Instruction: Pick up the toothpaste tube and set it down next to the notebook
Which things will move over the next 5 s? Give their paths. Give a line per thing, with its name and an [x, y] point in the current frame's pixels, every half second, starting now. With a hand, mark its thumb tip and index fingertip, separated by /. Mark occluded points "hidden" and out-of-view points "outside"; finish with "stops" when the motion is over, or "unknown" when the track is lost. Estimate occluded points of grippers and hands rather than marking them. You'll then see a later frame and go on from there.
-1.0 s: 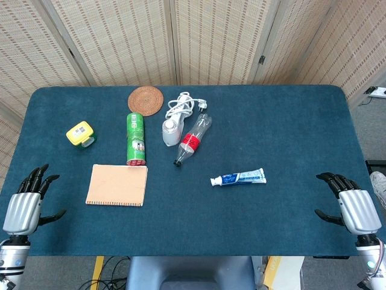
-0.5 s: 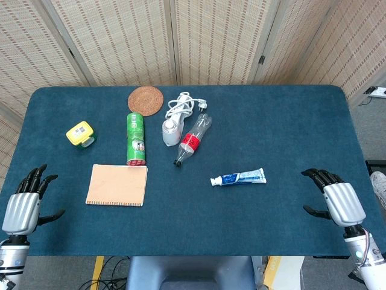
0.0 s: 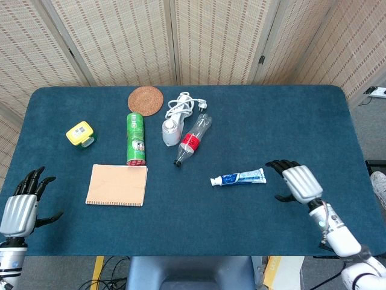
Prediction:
blue and white toothpaste tube: [240, 178] [240, 178] [240, 178] [240, 179] [239, 178] [230, 178] [207, 181] [181, 186] [160, 189] [149, 191] [145, 191]
left robot hand: [63, 212]/[55, 178] [60, 214]/[52, 179] [60, 214]/[52, 181] [58, 214]/[50, 180] [59, 213]/[51, 179] [73, 201]/[67, 166] [90, 188]/[78, 147] [84, 173]/[99, 146] [93, 170]/[114, 145] [111, 177]/[129, 142] [126, 185]/[143, 143]
right robot hand: [275, 196]/[265, 164] [245, 190]/[233, 161] [240, 193]/[230, 169] [238, 187]/[230, 169] [236, 184]/[230, 169] [229, 184]/[225, 167] [206, 186]/[204, 171] [180, 191]/[178, 175] [159, 194]/[157, 178] [148, 196]/[145, 179] [142, 195]/[139, 179]

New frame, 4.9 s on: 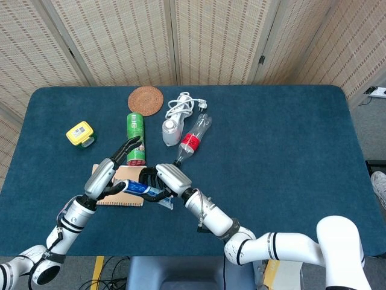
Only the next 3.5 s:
blue and white toothpaste tube: [145, 191] [144, 192] [145, 191] [146, 192] [168, 188] [179, 187] [185, 186] [186, 185]
left robot hand: [124, 184]/[142, 143] [133, 189]/[149, 147] [138, 193]/[153, 151] [140, 195]/[154, 152] [117, 182]/[130, 143] [112, 182]/[123, 144] [107, 185]/[110, 146] [104, 189]/[97, 146]
right robot hand: [142, 195]/[140, 179] [139, 196]/[138, 178] [141, 195]/[139, 178] [141, 195]/[139, 178] [165, 192]/[162, 175] [180, 185]/[170, 166] [210, 176]/[197, 154] [240, 169]/[230, 144]

